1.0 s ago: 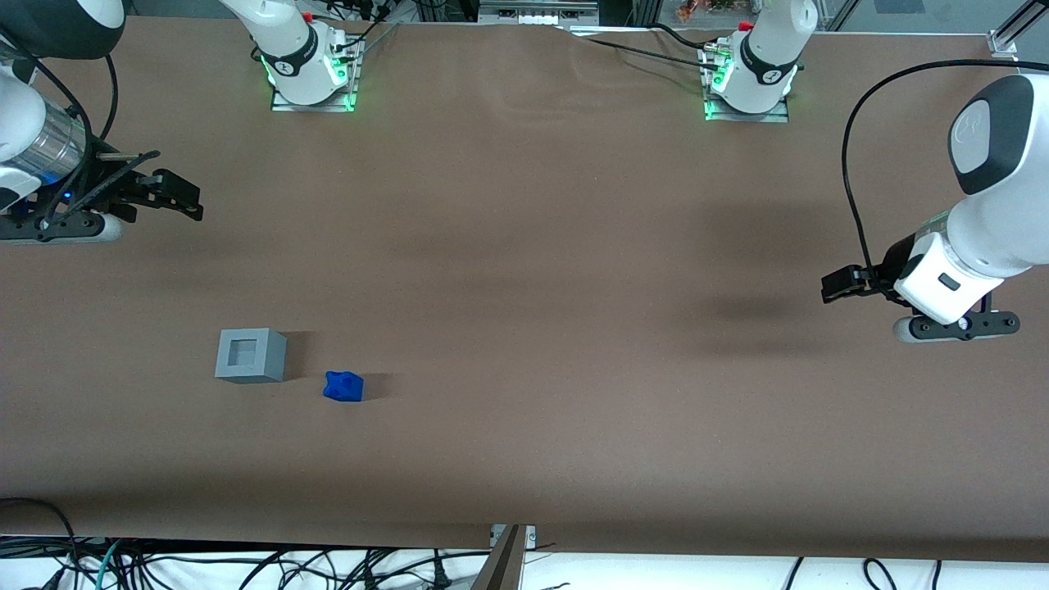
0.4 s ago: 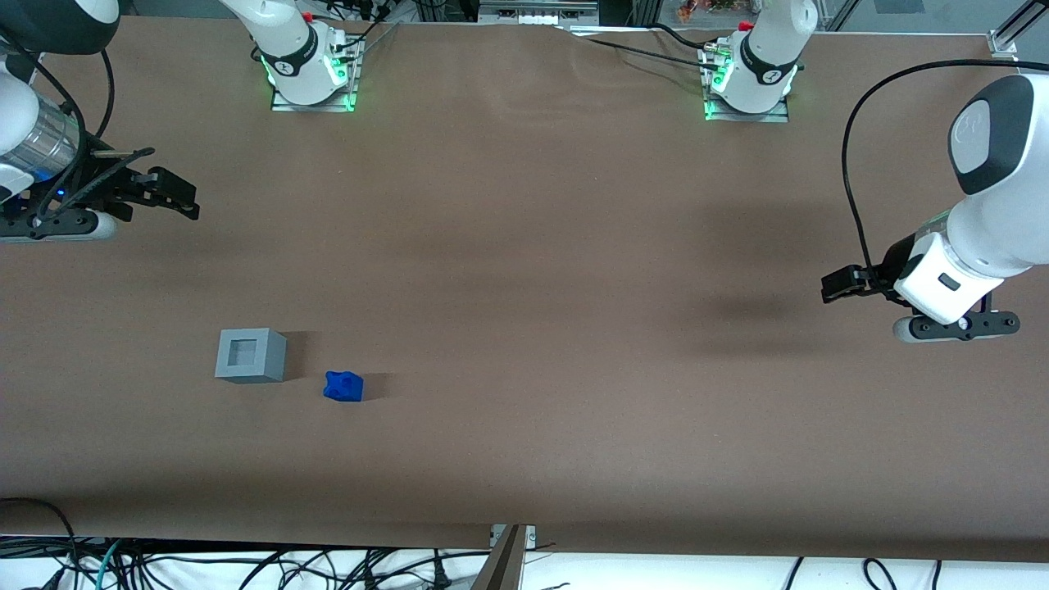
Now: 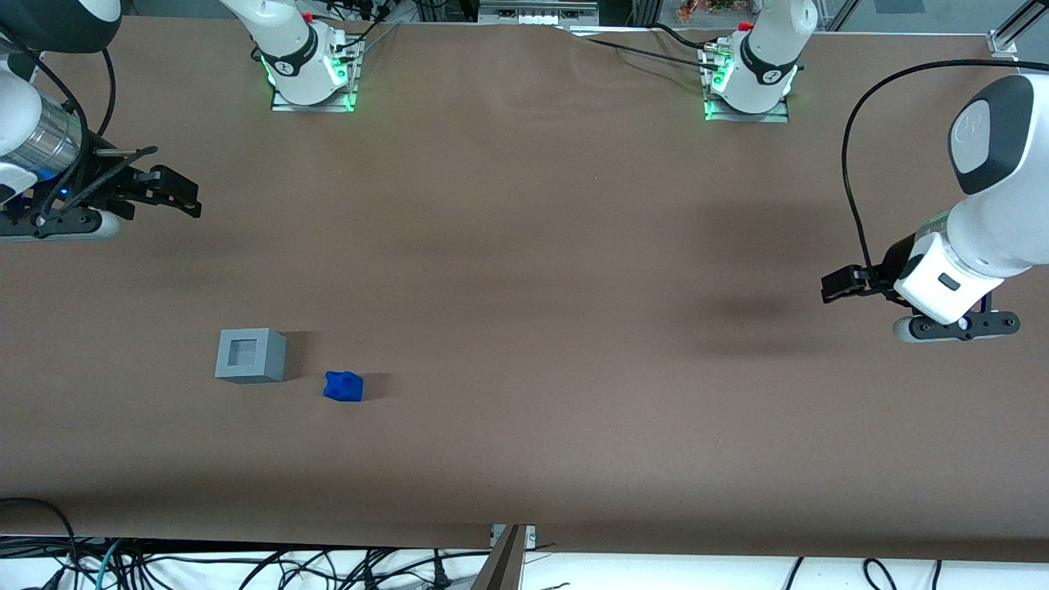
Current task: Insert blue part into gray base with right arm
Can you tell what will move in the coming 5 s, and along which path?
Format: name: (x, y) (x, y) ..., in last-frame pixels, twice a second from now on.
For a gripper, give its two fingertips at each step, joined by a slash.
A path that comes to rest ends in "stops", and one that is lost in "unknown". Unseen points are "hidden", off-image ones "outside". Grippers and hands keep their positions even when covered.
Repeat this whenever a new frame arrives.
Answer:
blue part: (343, 387) (343, 387) (343, 387) (343, 387) (343, 387) (343, 387) (343, 387) (343, 387) (317, 376) (262, 353) (225, 342)
gripper: (135, 215)/(196, 213) (137, 215)/(198, 212) (138, 215)/(199, 212) (226, 277)/(280, 278) (305, 348)/(351, 350) (302, 378)/(346, 384) (319, 377)/(362, 386) (323, 383)/(363, 392) (331, 386)/(354, 390) (264, 357)/(291, 357) (200, 340)/(228, 338)

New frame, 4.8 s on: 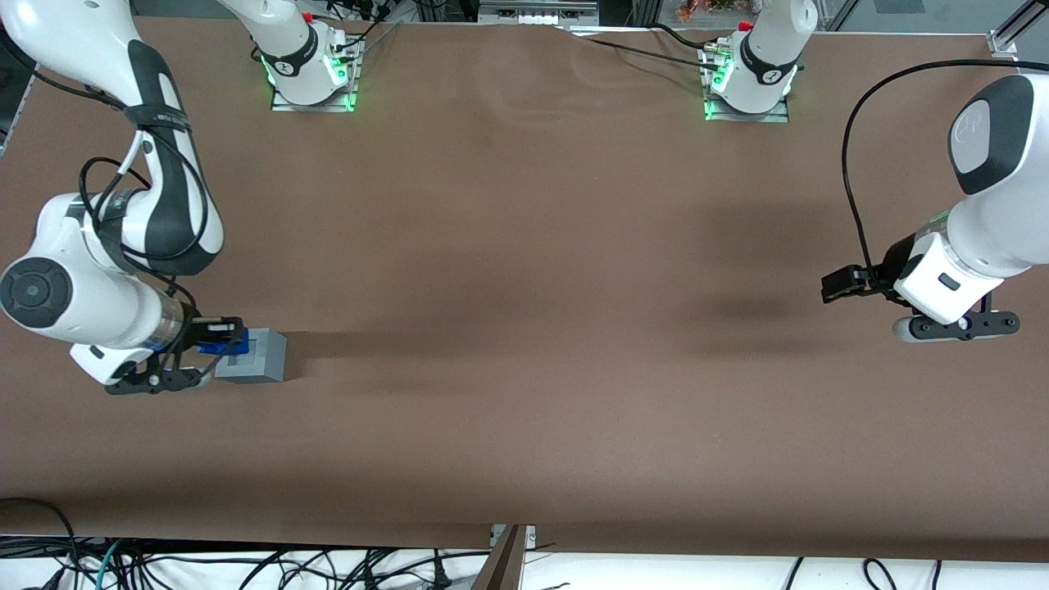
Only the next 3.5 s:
gripper: (212, 343)/(240, 340) (204, 343)/(230, 342) (209, 348)/(236, 346) (215, 352)/(241, 350) (221, 355)/(246, 354) (205, 359)/(252, 357) (161, 303)/(215, 300) (124, 227)/(184, 221)

